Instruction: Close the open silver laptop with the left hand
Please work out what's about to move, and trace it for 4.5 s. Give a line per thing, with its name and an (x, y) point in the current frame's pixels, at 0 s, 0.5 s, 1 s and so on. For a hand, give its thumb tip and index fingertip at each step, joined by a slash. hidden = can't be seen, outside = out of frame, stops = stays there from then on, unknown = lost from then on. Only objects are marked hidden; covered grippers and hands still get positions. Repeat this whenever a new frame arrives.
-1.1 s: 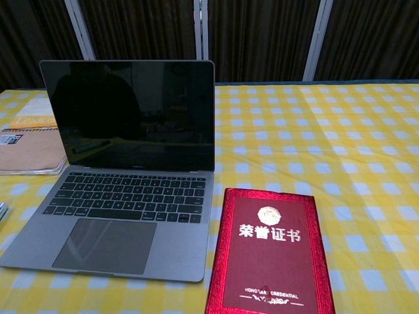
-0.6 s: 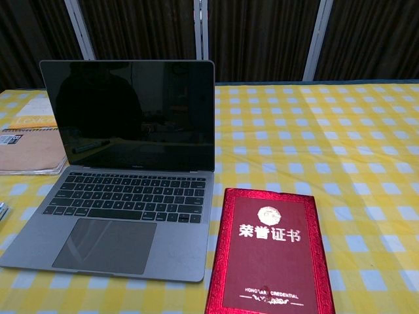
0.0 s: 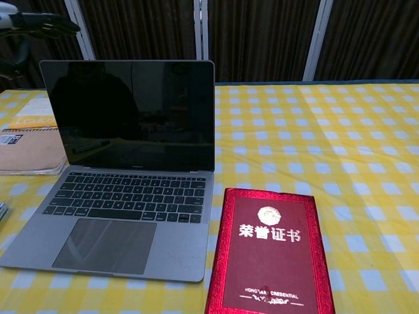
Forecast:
silver laptop: (126, 172) (126, 172) (123, 173) (117, 176) (114, 187) (112, 206) (111, 221) (114, 226) stops
left robot hand: (26, 43)/(79, 29) (83, 46)/(124, 52) (76, 56)/(108, 66) (59, 61)/(95, 75) (46, 74)/(88, 100) (42, 105)/(85, 140) (51, 145)/(89, 180) (69, 185)/(101, 219) (73, 199)/(105, 231) (71, 172)/(108, 203)

